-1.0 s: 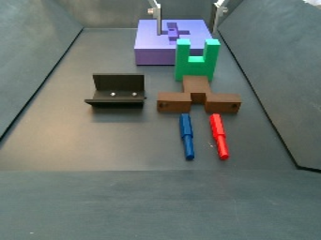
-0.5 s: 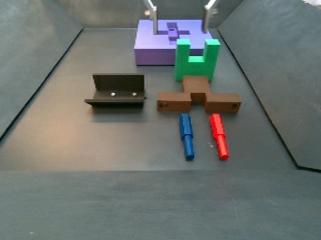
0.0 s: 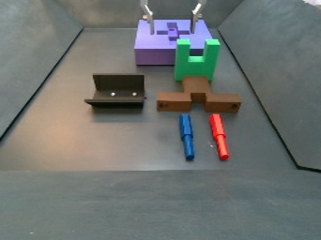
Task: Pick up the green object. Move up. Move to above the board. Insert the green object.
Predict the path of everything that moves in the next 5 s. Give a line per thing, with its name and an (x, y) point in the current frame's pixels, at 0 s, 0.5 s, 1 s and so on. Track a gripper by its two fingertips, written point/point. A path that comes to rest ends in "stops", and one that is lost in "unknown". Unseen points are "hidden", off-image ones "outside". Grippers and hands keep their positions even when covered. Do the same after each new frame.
green U-shaped block: (196, 62) (196, 62) (196, 62) (194, 62) (194, 62) (194, 61) (196, 53) (200, 27) (204, 3) hidden hidden
gripper: (152, 32)/(189, 31) (156, 35)/(191, 34) (161, 44)/(195, 44) (171, 52)/(185, 52) (171, 52)/(186, 52) (172, 52)/(187, 52) (172, 49)/(187, 49) (172, 23)/(188, 23) outside outside outside

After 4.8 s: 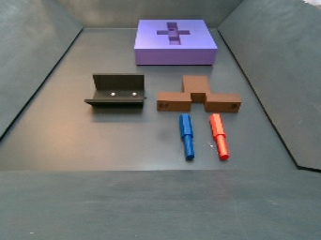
green U-shaped block: hidden hidden (174, 2) (172, 7) (172, 13) (173, 16) (174, 17) (175, 19) (176, 23) (175, 27) (174, 29)
gripper: outside outside outside outside (153, 2)/(165, 3) (153, 5)/(166, 6) (154, 7)/(167, 7) (157, 8)/(169, 9) (157, 13)/(169, 13) (155, 22)/(167, 22) (155, 22)/(167, 23)

